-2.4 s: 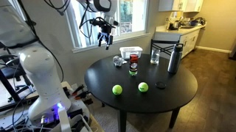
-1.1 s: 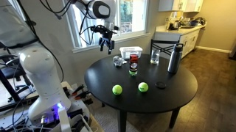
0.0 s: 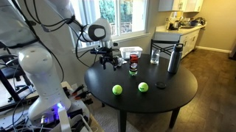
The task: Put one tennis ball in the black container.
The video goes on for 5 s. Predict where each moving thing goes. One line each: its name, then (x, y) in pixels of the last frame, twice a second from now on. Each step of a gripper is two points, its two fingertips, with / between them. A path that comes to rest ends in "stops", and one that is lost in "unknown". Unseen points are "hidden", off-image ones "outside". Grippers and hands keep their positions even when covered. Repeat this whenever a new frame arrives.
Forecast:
yellow-green tennis ball: (117, 90) (117, 90) (117, 90) (117, 90) (116, 90) (116, 90) (116, 90) (115, 90) (114, 90) (115, 86) (116, 83)
gripper: (115, 71)/(105, 69) (115, 71)/(105, 70) (116, 71)/(107, 70) (120, 77)/(110, 76) (120, 85)/(110, 82) (120, 88)/(110, 85) (122, 88)/(111, 86) (122, 89)/(111, 87) (119, 91)/(108, 89) (116, 93)/(107, 91) (117, 90)/(109, 89)

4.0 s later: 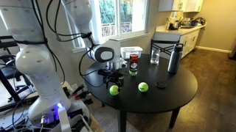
yellow-green tennis ball: (114, 90) (115, 86) (116, 83) (118, 75) (122, 65) (123, 59) (124, 58) (127, 55) (130, 53) (133, 50) (135, 49)
gripper: (119, 91)/(108, 89) (116, 93)/(107, 91) (117, 90)/(109, 89) (122, 74)/(114, 74) (127, 65)/(120, 66) (126, 61)/(119, 61) (126, 61)/(119, 61) (132, 55)/(125, 55) (137, 48)/(130, 49) (139, 50)/(133, 50) (138, 50)/(132, 51)

